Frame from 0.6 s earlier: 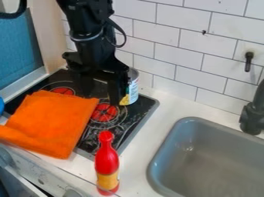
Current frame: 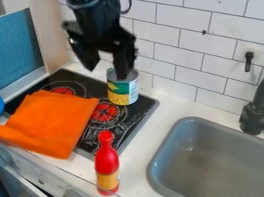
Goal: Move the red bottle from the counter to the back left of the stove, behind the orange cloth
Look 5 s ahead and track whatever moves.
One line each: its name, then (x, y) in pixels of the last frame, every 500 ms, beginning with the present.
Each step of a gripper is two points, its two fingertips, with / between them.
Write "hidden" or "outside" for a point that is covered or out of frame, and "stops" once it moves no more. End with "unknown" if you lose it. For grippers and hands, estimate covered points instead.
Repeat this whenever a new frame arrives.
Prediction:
red bottle with yellow label: (107, 166) (107, 166) (107, 166) (107, 166) (107, 166) (111, 158) (107, 128) (89, 74) (62, 56) (59, 58) (57, 61)
black robot gripper: (91, 71)/(122, 80) (89, 99)/(120, 112) (87, 127)/(118, 144) (89, 138)/(117, 154) (91, 149)/(116, 163) (97, 145)/(116, 155) (96, 116)/(109, 121) (79, 62)/(91, 66) (50, 43)/(64, 45) (48, 47)/(62, 48) (46, 52)/(60, 51)

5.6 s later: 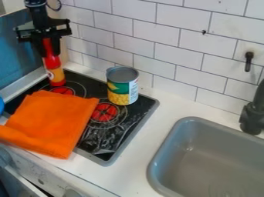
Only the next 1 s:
black robot gripper: (43, 57)/(57, 55) (38, 58)/(58, 55) (34, 59)/(59, 56)

